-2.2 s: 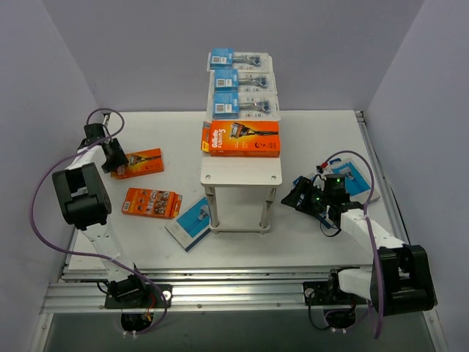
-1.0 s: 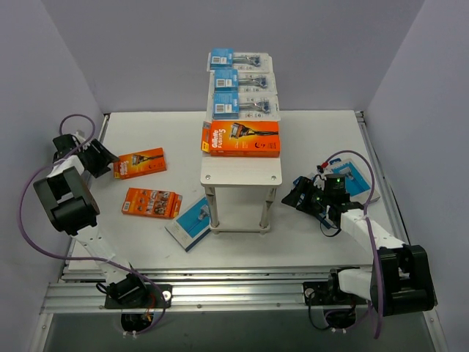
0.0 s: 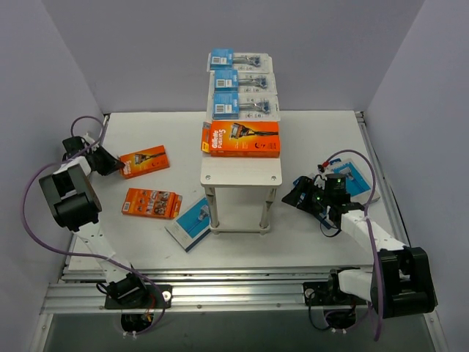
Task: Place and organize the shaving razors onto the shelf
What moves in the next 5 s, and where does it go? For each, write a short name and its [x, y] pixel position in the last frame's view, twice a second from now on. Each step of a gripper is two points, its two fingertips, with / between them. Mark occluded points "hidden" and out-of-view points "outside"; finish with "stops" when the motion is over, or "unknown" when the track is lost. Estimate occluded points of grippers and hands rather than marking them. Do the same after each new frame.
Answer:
orange Gillette razor box: [144, 162] [134, 140] [128, 112] [152, 97] [187, 98] [222, 124] [243, 151] [233, 171] [233, 176] [238, 172] [240, 170]
robot's left gripper: [123, 164]/[124, 164] [106, 140]/[107, 139] [99, 124]/[100, 123] [103, 104]/[103, 103] [153, 106]/[153, 106] [187, 124]/[188, 123] [211, 142]/[212, 141] [200, 163]/[201, 162] [198, 170]/[199, 169] [207, 168]/[208, 167] [207, 166]/[208, 165]
robot's right gripper: [284, 200]/[295, 205] [286, 197]/[297, 201] [287, 187]/[299, 192] [296, 172]/[309, 177] [310, 140]/[324, 145] [317, 124]/[326, 127] [310, 125]/[318, 129] [310, 126]/[318, 129] [309, 129]/[317, 132] stops

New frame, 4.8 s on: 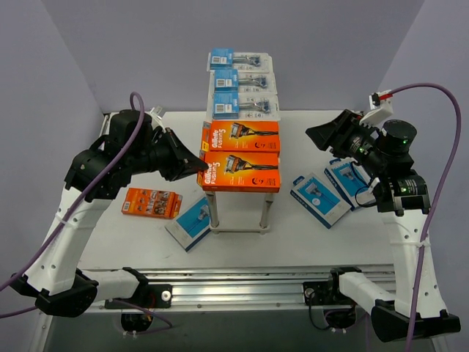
robot's left gripper: [206, 167]/[207, 166] [209, 165]/[210, 164] [209, 164]/[210, 163] [209, 163]/[210, 162] [208, 163]/[211, 161] [205, 164]/[213, 158] [200, 162]/[210, 155] [162, 152]/[174, 143] [135, 161]/[151, 153] [134, 161]/[151, 154] [137, 163]/[153, 157]
robot's right gripper: [308, 131]/[318, 133] [307, 131]/[319, 134] [306, 132]/[319, 135] [306, 133]/[319, 135] [307, 134]/[320, 137] [307, 134]/[321, 137] [307, 134]/[323, 138] [312, 118]/[334, 125] [326, 95]/[350, 108] [334, 92]/[359, 108] [340, 90]/[365, 107]

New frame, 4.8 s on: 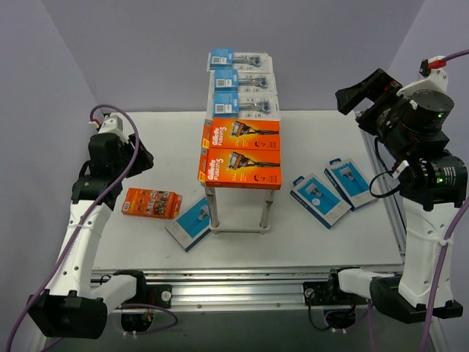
orange razor box with barcode: [152, 203] [152, 203] [152, 203] [152, 203] [152, 203] [152, 203] [158, 195] [164, 190] stops
robot's left gripper: [135, 162]/[152, 156] [138, 165]/[155, 159] [140, 168]/[156, 162] [138, 170]/[156, 163] [123, 196]/[138, 183] [115, 203]/[132, 191] [132, 195]/[134, 193] [138, 190]/[138, 190] [140, 182]/[140, 182] [134, 186]/[144, 178] [137, 194]/[153, 186]
robot's right gripper: [338, 91]/[363, 108] [345, 96]/[371, 114] [323, 127]/[343, 141] [311, 167]/[329, 178] [298, 173]/[314, 184] [292, 172]/[308, 182] [293, 170]/[308, 179] [293, 170]/[308, 180] [293, 173]/[309, 182] [293, 173]/[308, 182] [289, 176]/[305, 185]

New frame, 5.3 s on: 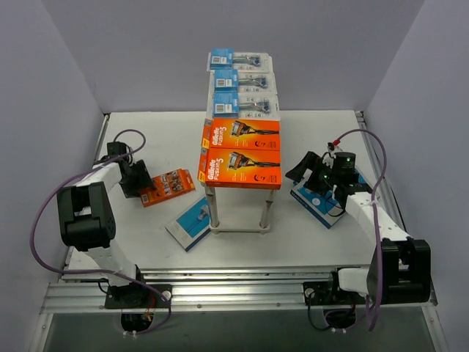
orange razor box with barcode: [166, 188] [169, 184] [175, 184] stops
robot's left gripper: [141, 196]/[155, 189] [145, 192]/[154, 186] [151, 186]/[151, 186] [143, 179]/[150, 173] [166, 160]/[178, 162] [172, 178]/[184, 179] [148, 176]/[158, 172] [149, 174]/[163, 169] [168, 155]/[184, 154] [178, 164]/[194, 161] [180, 169]/[196, 168]

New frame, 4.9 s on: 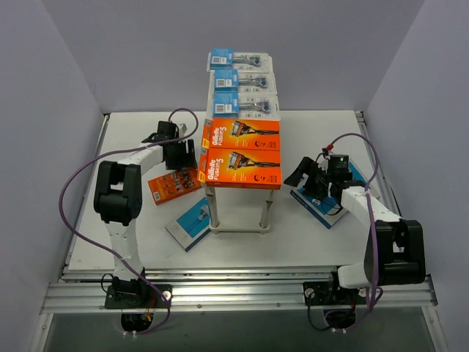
orange razor box with barcode: [177, 185] [172, 189] [164, 196] [164, 197] [164, 197] [166, 197] [167, 201] [168, 208] stops
robot's left gripper: [181, 168]/[197, 166] [177, 170]/[187, 169] [159, 172]/[160, 172] [149, 176]/[157, 172] [157, 176]/[166, 170] [164, 174]/[171, 169] [168, 176]/[171, 173] [174, 183]/[177, 180] [177, 183]/[180, 180] [165, 180]/[173, 176] [158, 184]/[168, 179]
robot's right gripper: [286, 182]/[301, 191] [285, 183]/[301, 192] [285, 183]/[301, 192] [285, 183]/[301, 192] [285, 184]/[300, 193] [285, 184]/[300, 193] [284, 185]/[300, 194] [284, 185]/[299, 194] [283, 185]/[299, 194] [294, 188]/[302, 192] [285, 215]/[285, 215]

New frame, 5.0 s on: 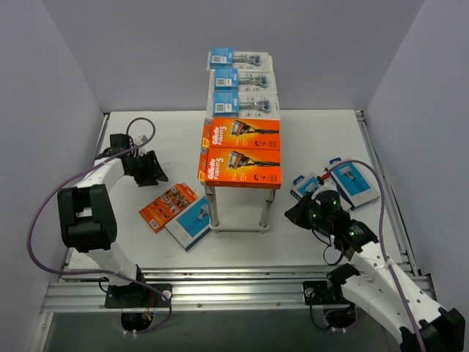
robot's left gripper: [158, 184]/[168, 179] [152, 189]/[163, 184] [151, 191]/[162, 186] [151, 194]/[163, 189] [154, 195]/[166, 190] [163, 195]/[175, 191] [161, 192]/[174, 189] [163, 192]/[175, 188] [145, 189]/[158, 183] [143, 194]/[156, 188] [148, 191]/[161, 185]
robot's right gripper: [285, 215]/[285, 215] [258, 254]/[258, 254] [229, 268]/[229, 268] [199, 263]/[199, 263] [200, 251]/[200, 251] [195, 246]/[195, 246] [192, 245]/[192, 245] [191, 238]/[191, 238] [190, 237]/[190, 237] [187, 237]/[187, 237] [185, 238]/[185, 238]

